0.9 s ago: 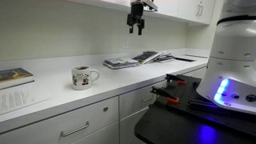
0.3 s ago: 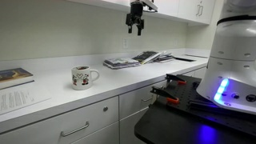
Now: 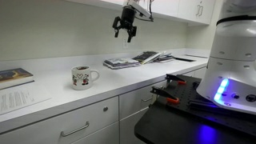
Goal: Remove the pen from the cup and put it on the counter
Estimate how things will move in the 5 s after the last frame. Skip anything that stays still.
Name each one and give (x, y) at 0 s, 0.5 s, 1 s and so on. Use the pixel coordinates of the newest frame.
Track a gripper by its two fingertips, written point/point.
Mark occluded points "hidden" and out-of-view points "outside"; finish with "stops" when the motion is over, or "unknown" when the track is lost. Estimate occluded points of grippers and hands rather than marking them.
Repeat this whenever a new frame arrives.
white cartoon mug: (83, 78) (83, 78) (83, 78) (82, 78) (77, 78) (77, 78) (76, 79) (75, 79) (74, 79) stops
orange and black pen: (82, 75) (82, 75) (82, 75) (81, 75) (76, 76) (76, 76) hidden hidden hidden hidden hidden
gripper: (128, 42)/(117, 37) (112, 55)/(96, 51) (96, 62)/(87, 60) (90, 68)/(81, 66) (84, 67)/(77, 66) (79, 67)/(72, 66) (78, 74)/(71, 73) (74, 74)/(74, 74) (71, 72)/(71, 72) (74, 73)/(64, 71) (71, 75)/(65, 74)

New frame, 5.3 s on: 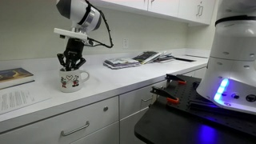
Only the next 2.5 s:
orange and black pen: hidden hidden hidden (88, 56) (109, 66) (115, 75)
gripper: (69, 76)/(66, 75) (68, 72)/(66, 71) (70, 56)/(67, 55) (91, 53)/(88, 53) (113, 67)/(111, 67) (119, 71)/(117, 72)

